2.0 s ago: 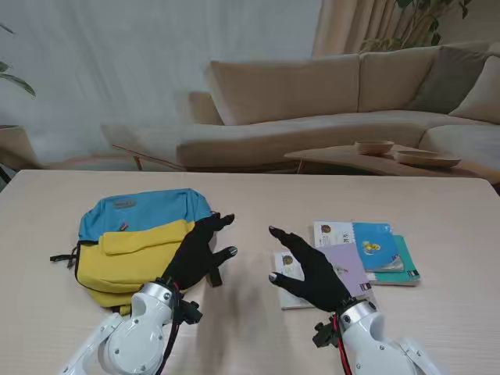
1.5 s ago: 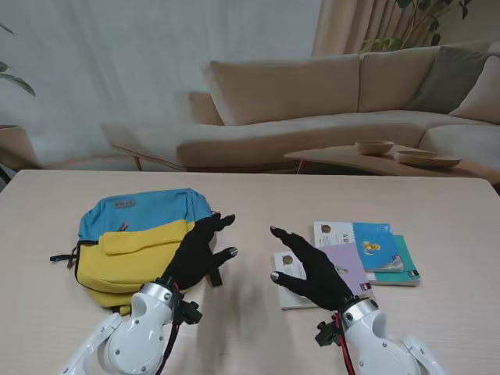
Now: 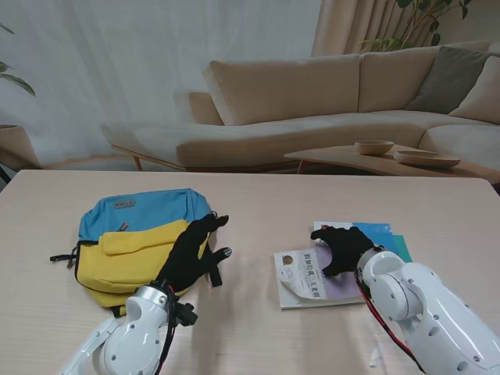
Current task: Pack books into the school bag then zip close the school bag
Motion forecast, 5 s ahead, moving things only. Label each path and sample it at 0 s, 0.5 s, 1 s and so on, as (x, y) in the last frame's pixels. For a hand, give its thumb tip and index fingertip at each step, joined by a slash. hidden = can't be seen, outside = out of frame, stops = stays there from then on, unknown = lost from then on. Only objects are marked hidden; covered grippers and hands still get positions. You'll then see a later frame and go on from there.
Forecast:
purple and white book: (323, 276) (323, 277) (322, 277) (322, 277) (322, 278) (324, 277) (321, 262) (312, 243) (297, 238) (287, 239) (278, 241)
left robot hand: (229, 252)/(227, 218) (229, 251)/(227, 218) (229, 251)/(227, 217) (228, 251)/(226, 217) (228, 251)/(226, 217) (228, 251)/(226, 217) (230, 252)/(227, 220) (235, 259)/(234, 223) (239, 245)/(238, 203) (245, 236)/(245, 196) (248, 244)/(244, 213)
right robot hand: (324, 273)/(312, 237) (328, 274)/(317, 243) (325, 271)/(314, 245) (323, 267)/(313, 246) (326, 267)/(313, 246) (329, 265)/(314, 244) (328, 246)/(317, 231) (322, 227)/(314, 212) (309, 224)/(302, 208) (301, 223)/(294, 208) (292, 224)/(285, 209)

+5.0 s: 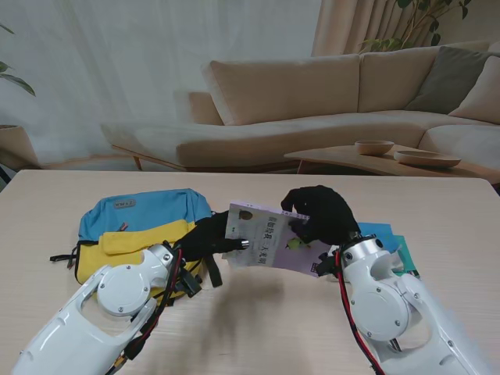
purple and white book: (278, 241) (274, 243) (266, 236) (255, 223) (245, 215) (251, 208) (259, 205) (263, 211) (264, 214) (267, 216) (280, 206)
left robot hand: (248, 244)/(244, 213) (246, 248)/(243, 223) (240, 236)/(237, 209) (226, 225)/(222, 200) (216, 217)/(211, 192) (218, 209)/(212, 186) (224, 205)/(218, 182) (230, 211)/(223, 187) (230, 218)/(223, 192) (217, 227)/(219, 202) (185, 257)/(192, 229)
right robot hand: (292, 224)/(285, 209) (289, 227)/(283, 211) (282, 216)/(273, 195) (291, 214)/(292, 175) (296, 220)/(305, 180) (285, 226)/(298, 193) (280, 226)/(299, 205) (282, 221)/(301, 205) (282, 223)/(303, 205) (290, 217)/(309, 203) (302, 206)/(323, 198)

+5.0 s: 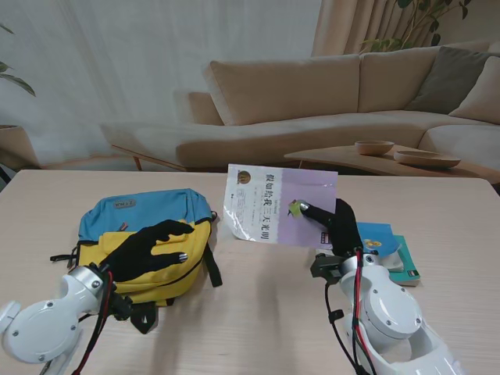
purple and white book: (280, 206) (284, 207) (287, 208) (282, 219) (275, 233) (263, 257) (240, 272) (209, 280) (185, 275) (177, 270) (170, 267)
blue and yellow school bag: (145, 248) (145, 248) (145, 248) (146, 250) (149, 253) (154, 258) (160, 260) (162, 262) (168, 268) stops
left robot hand: (185, 257)/(192, 229) (160, 278)/(171, 249) (138, 293)/(153, 264) (138, 274)/(150, 252) (143, 247)/(149, 234) (148, 230)/(154, 217) (155, 224)/(160, 211) (162, 228)/(166, 215) (168, 233)/(171, 219) (173, 237)/(177, 223) (177, 238)/(180, 223)
right robot hand: (302, 206)/(323, 198) (305, 207)/(326, 199) (307, 207)/(328, 200) (303, 216)/(323, 207) (296, 228)/(315, 216) (282, 250)/(299, 235) (258, 263)/(274, 247) (226, 269)/(243, 255) (203, 265)/(221, 252) (193, 260)/(210, 247) (182, 256)/(200, 243)

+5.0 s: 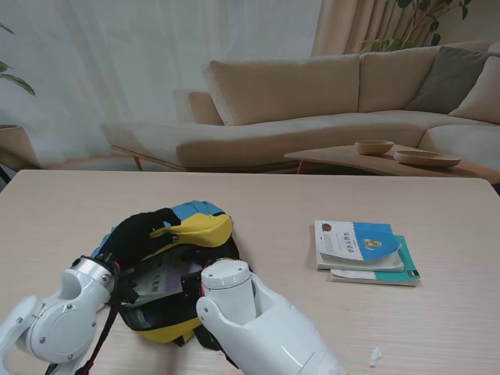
left robot hand: (177, 238)/(180, 223) (179, 238)/(182, 224) (178, 239)/(181, 225) (178, 239)/(181, 225) (178, 238)/(181, 224) (177, 236)/(179, 222) (177, 234)/(179, 219) (177, 232)/(180, 217) (180, 233)/(183, 218) (187, 252)/(190, 237) (192, 276)/(194, 263)
right robot hand: (182, 256)/(200, 243) (177, 254)/(194, 240) (175, 251)/(192, 237) (176, 251)/(192, 237) (180, 253)/(195, 237) (188, 256)/(199, 238) (193, 259)/(202, 240) (197, 263)/(205, 242) (213, 267)/(220, 241) (239, 256)/(244, 230) (261, 237)/(267, 212)

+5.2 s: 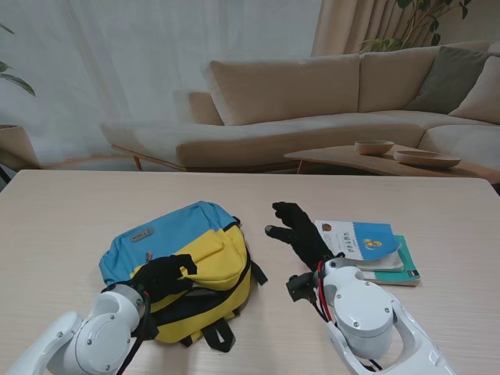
left robot hand: (192, 284)/(195, 272) (198, 291)/(201, 265) (199, 268)/(202, 241) (198, 263)/(202, 236) (198, 266)/(202, 238) (197, 265)/(201, 238) (196, 265)/(199, 238) stops
right robot hand: (267, 230)/(273, 205) (277, 228)/(279, 206) (301, 226)/(299, 204) (328, 228)/(322, 204) (347, 240)/(335, 210) (352, 247)/(338, 213) (350, 243)/(340, 214) (348, 242)/(338, 217) (344, 240)/(335, 219) stops

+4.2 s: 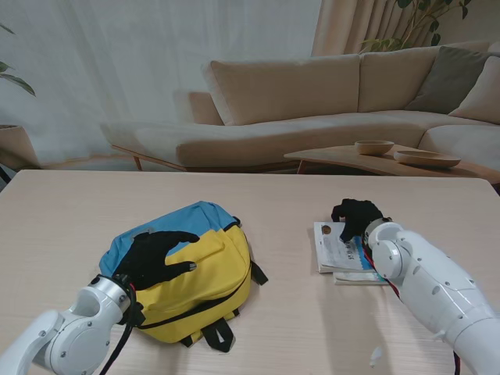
blue and white book: (357, 247) (358, 248) (358, 249) (359, 248) (362, 239) (344, 226) (312, 220) (286, 233) (268, 237) (260, 237) (248, 237)
left robot hand: (195, 266)/(198, 238) (194, 266)/(197, 238) (193, 266)/(196, 238) (193, 266)/(195, 238) (193, 266)/(195, 238) (204, 267)/(207, 233) (228, 253)/(231, 212) (244, 246)/(248, 204) (248, 243)/(250, 213) (245, 239)/(247, 216) (235, 232)/(233, 210)
right robot hand: (342, 239)/(334, 220) (343, 239)/(333, 220) (344, 240)/(332, 221) (345, 239)/(333, 223) (352, 231)/(341, 213) (342, 220)/(328, 199) (315, 215)/(301, 192) (289, 228)/(273, 202) (275, 237)/(258, 210) (271, 240)/(253, 213) (266, 236)/(250, 205)

